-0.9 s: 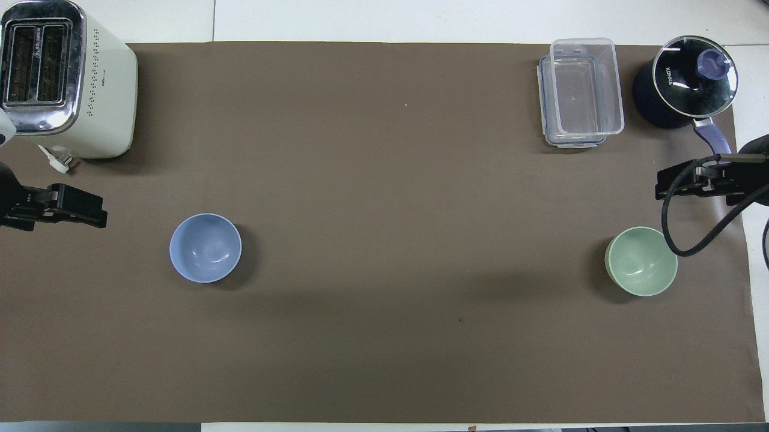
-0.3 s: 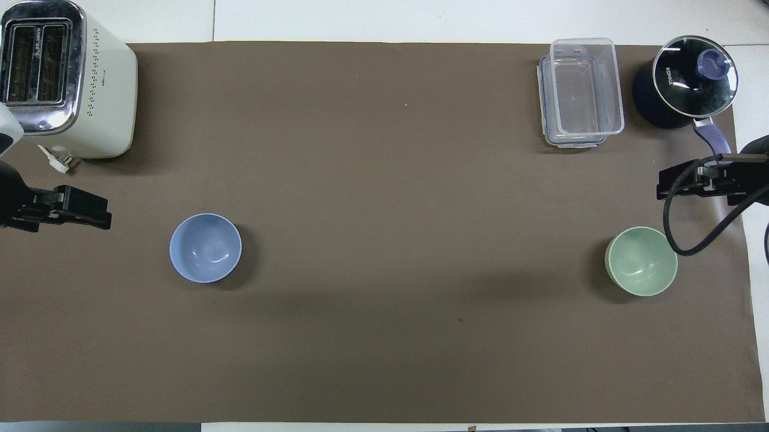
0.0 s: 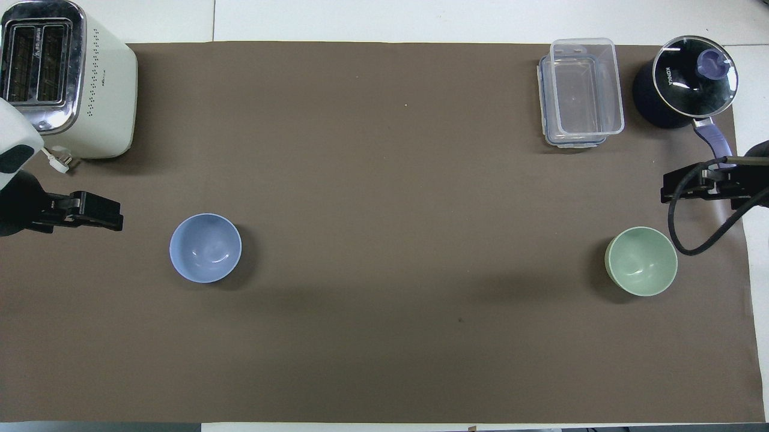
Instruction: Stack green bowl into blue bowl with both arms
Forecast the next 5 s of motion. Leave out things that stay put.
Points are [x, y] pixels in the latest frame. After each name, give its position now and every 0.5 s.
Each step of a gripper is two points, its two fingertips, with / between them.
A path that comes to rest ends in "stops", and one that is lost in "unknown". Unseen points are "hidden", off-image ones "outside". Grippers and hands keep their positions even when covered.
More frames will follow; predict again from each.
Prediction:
blue bowl: [205, 247] [205, 247] [205, 247] [207, 246] [245, 220] [356, 237] [381, 248] stops
green bowl: [642, 260] [642, 260] [642, 260] [642, 260] [643, 261] [659, 250] [625, 245] [547, 235] [465, 223] [409, 219] [387, 231]
robot's left gripper: [111, 219]/[46, 223] [175, 240]/[126, 237] [193, 245]/[157, 241] [184, 242]/[173, 241] [188, 218]/[186, 218] [336, 239]/[334, 240] [349, 249]/[347, 249] [357, 247]/[335, 249] [278, 203]/[228, 211] [124, 201]/[69, 205] [95, 208]/[31, 209]
robot's right gripper: [734, 200]/[667, 194] [755, 237]/[695, 233] [737, 262]/[683, 258] [715, 265]/[669, 259] [682, 273]/[658, 270] [692, 253]/[690, 253] [660, 247]/[658, 246] [584, 241]/[582, 241] [496, 227]/[494, 227] [436, 227]/[434, 226] [418, 241]/[416, 240]

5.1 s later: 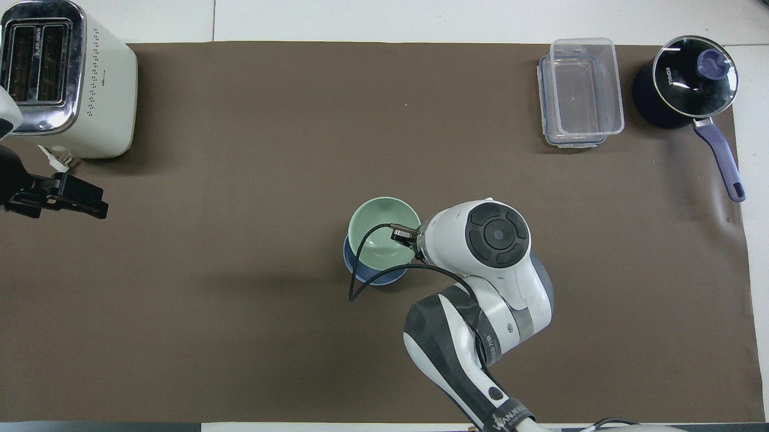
green bowl: [384, 234] [379, 238] [378, 242] [375, 247] stops
robot's right gripper: [417, 244]/[414, 244] [412, 249]/[410, 248] [411, 252]/[408, 251] [408, 257]/[406, 256] [413, 260]/[396, 255] [461, 237]/[416, 220] [569, 203]/[523, 186] [642, 196]/[590, 178] [704, 193]/[641, 179] [728, 185]/[661, 174] [728, 192]/[660, 182]

